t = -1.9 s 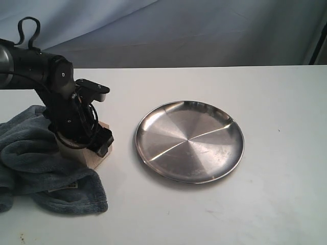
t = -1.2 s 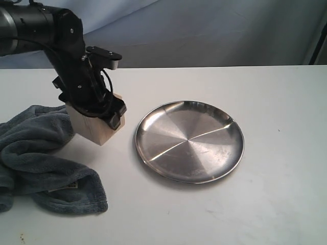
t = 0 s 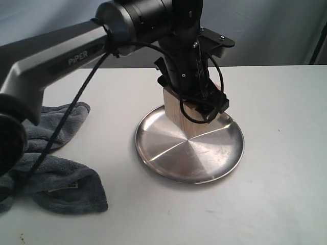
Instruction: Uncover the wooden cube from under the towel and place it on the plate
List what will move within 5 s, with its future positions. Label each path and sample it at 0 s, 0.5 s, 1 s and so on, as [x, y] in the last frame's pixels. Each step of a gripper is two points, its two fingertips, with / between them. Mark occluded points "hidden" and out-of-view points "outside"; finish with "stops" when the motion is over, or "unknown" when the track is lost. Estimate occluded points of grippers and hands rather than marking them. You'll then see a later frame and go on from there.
wooden cube: [191, 107] [197, 119] [193, 131] [192, 136] [188, 132] stops
robot's left gripper: [182, 99]/[211, 120] [186, 113]/[213, 133] [183, 131]/[207, 151] [183, 130]/[207, 151] [176, 124]/[203, 146] [176, 119]/[205, 140] [183, 99]/[214, 118] [197, 90]/[211, 98] [192, 90]/[192, 90] [145, 69]/[145, 69] [116, 47]/[116, 47]

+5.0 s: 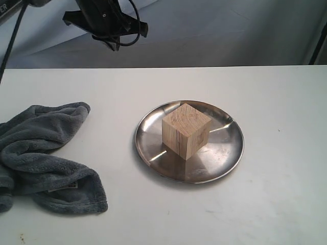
robot's left gripper: [116, 47]/[116, 47] [103, 50]/[103, 50] [76, 63]/[76, 63] [38, 80]/[38, 80] [14, 102]/[14, 102] outside outside outside outside outside outside

